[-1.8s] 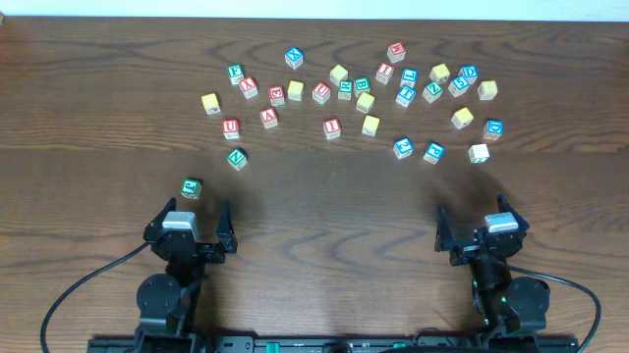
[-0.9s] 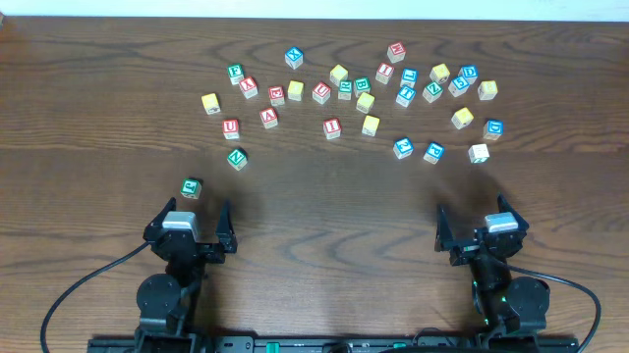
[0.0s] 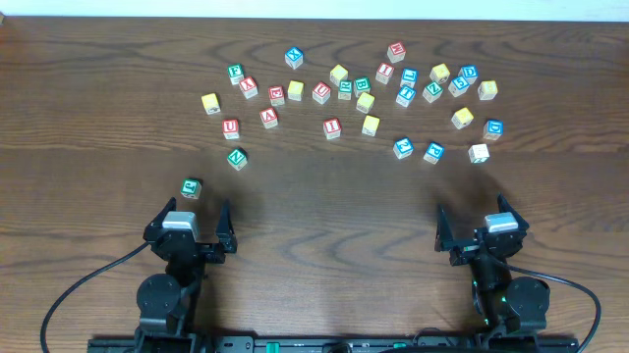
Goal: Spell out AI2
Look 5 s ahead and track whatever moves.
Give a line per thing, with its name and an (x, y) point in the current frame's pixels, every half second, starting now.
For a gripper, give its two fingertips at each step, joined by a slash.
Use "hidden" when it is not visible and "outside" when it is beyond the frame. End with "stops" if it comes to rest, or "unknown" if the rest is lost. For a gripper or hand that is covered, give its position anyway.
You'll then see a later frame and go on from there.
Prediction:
robot's left gripper: (174, 201)/(223, 202) (174, 201)/(223, 202) (175, 201)/(223, 202) (175, 183)/(224, 183) (202, 84)/(250, 86) (227, 108)/(266, 102) (232, 118)/(277, 116) (245, 108)/(287, 100) (248, 119)/(287, 110) (250, 115)/(289, 106) (256, 122)/(291, 111)

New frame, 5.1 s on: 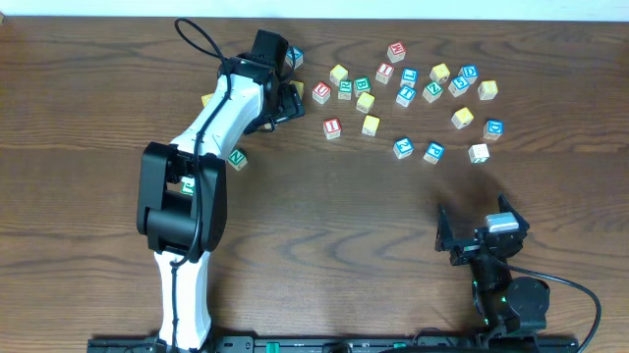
robot's left gripper: (256, 121)/(291, 111) (254, 126)/(288, 116) (255, 124)/(283, 115) (256, 121)/(282, 109) (257, 125)/(280, 114) (257, 125)/(280, 113) (258, 127)/(281, 116) (260, 130)/(277, 121) (259, 127)/(277, 119) (260, 124)/(274, 119) (262, 123)/(272, 119)

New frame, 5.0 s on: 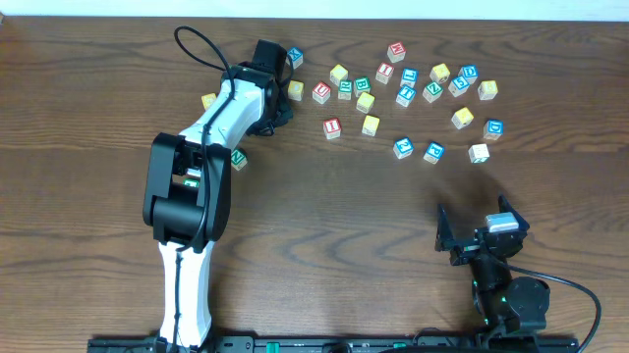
robot's left gripper: (262, 123)/(272, 119) (261, 125)/(271, 122) (242, 109)/(254, 106) (269, 137)/(283, 138) (283, 188)/(296, 188) (299, 200)/(311, 200) (307, 192)/(319, 193) (309, 199)/(320, 200) (289, 188)/(301, 188) (288, 191)/(299, 192) (282, 193)/(294, 193)

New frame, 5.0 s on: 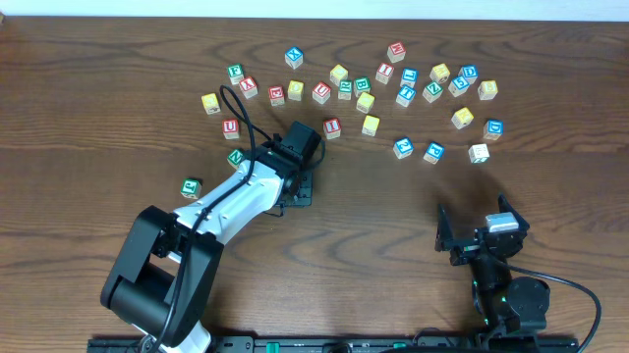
robot's left gripper: (282, 193)/(294, 193) (283, 192)/(295, 193) (284, 194)/(295, 194) (279, 194)/(301, 196) (278, 195)/(300, 197) (277, 163)/(304, 164) (281, 130)/(315, 131) (304, 113)/(335, 108) (308, 126)/(337, 120) (312, 121)/(340, 116) (314, 117)/(340, 112)

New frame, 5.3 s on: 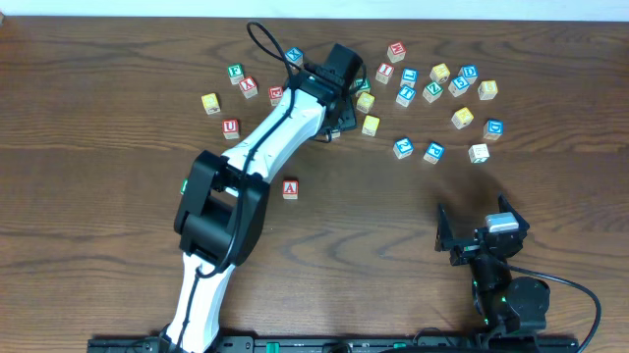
robot's left gripper: (316, 123)/(343, 119) (315, 124)/(340, 119) (315, 120)/(340, 116) (320, 129)/(345, 126) (321, 128)/(344, 124) (320, 130)/(343, 127) (320, 130)/(343, 127) (320, 131)/(342, 128) (322, 130)/(337, 128) stops

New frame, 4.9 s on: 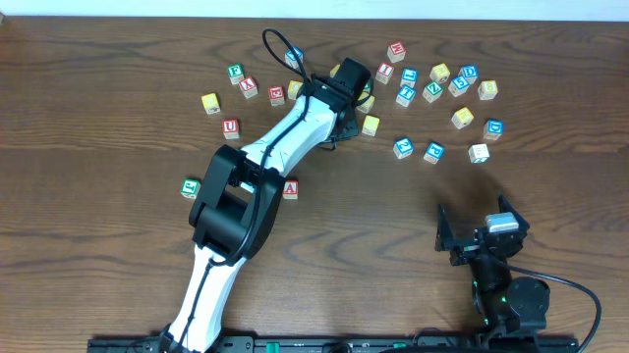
robot's left gripper: (324, 130)/(334, 129) (324, 131)/(334, 129) (325, 117)/(336, 116) (304, 124)/(318, 126) (320, 167)/(333, 171) (320, 185)/(333, 186) (312, 188)/(324, 189) (311, 189)/(322, 189) (303, 192)/(314, 192) stops

